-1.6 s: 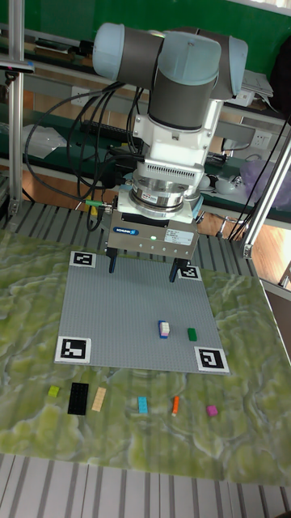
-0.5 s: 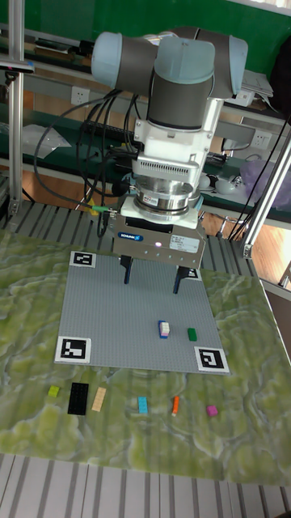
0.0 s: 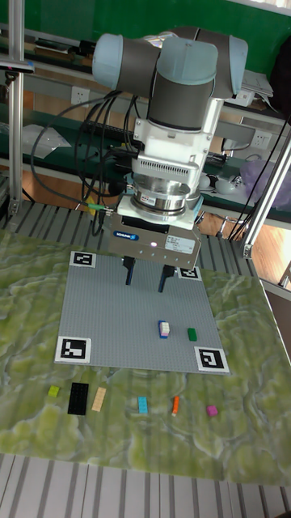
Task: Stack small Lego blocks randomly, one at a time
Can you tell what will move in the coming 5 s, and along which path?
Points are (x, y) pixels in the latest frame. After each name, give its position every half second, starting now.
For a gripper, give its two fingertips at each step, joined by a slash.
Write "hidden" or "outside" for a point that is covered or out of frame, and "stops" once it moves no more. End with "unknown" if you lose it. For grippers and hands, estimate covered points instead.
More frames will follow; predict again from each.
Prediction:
gripper: (128, 284)/(161, 291) (133, 284)/(154, 289) (137, 284)/(148, 286) (133, 282)/(141, 284) (130, 282)/(138, 284) (130, 282)/(138, 284) (131, 283)/(139, 285) (132, 282)/(141, 284) (133, 281)/(141, 282) (132, 280)/(140, 282) (123, 301)/(130, 303)

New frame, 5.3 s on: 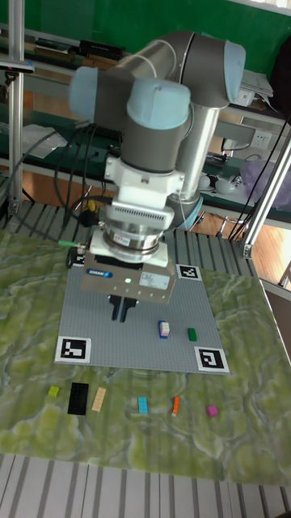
gripper: (115, 320)/(122, 322) (100, 336)/(108, 338) (92, 341)/(100, 343) (87, 347)/(95, 349) (86, 353)/(98, 354) (77, 367)/(100, 369) (72, 380)/(99, 382) (72, 392)/(93, 393) (72, 398)/(90, 400) (69, 397)/(92, 400) (66, 399)/(93, 403)

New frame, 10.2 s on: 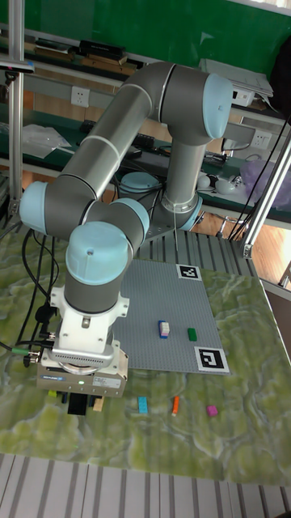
black Lego plate: (78, 399) (78, 399) (78, 399) (78, 399) (78, 399) (77, 398) (77, 396) (79, 393) (80, 389) (84, 381) (90, 371)
gripper: (65, 403)/(91, 406) (65, 402)/(91, 406) (65, 402)/(91, 406) (65, 402)/(91, 406) (66, 402)/(89, 405) (66, 402)/(87, 405) (67, 400)/(87, 403) (68, 396)/(89, 399) (70, 392)/(91, 396) (74, 385)/(95, 388) (79, 375)/(101, 378)

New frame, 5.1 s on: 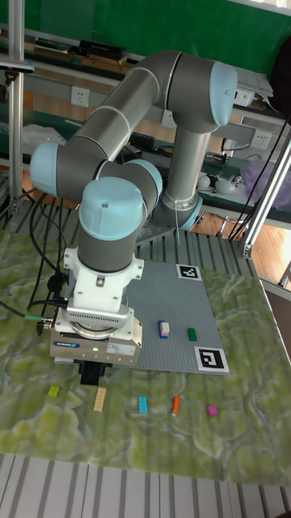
black Lego plate: (91, 369) (94, 366) (97, 364) (97, 363) (95, 364) (93, 366) (91, 368) (90, 369) (95, 362) (101, 354) (105, 349)
gripper: (80, 373)/(102, 376) (83, 370)/(104, 373) (86, 368)/(107, 371) (86, 367)/(108, 370) (85, 369)/(106, 372) (82, 371)/(104, 373) (80, 372)/(102, 375) (79, 373)/(100, 376) (85, 365)/(105, 368) (90, 357)/(110, 361) (95, 352)/(114, 355)

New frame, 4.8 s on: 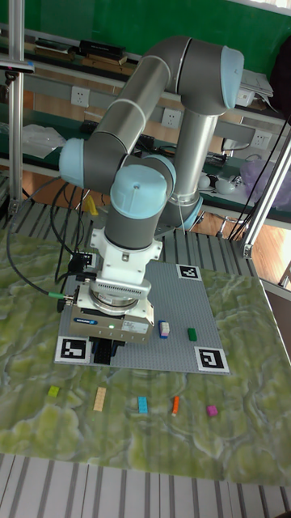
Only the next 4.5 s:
black Lego plate: (104, 350) (107, 347) (112, 344) (114, 342) (115, 342) (116, 341) (116, 341) (118, 339) (120, 337) (122, 335)
gripper: (94, 353)/(113, 356) (97, 350)/(116, 353) (102, 347)/(120, 349) (104, 344)/(123, 347) (105, 344)/(123, 347) (106, 344)/(124, 346) (106, 343)/(125, 346) (109, 341)/(127, 344) (111, 340)/(128, 343) (113, 338)/(130, 341)

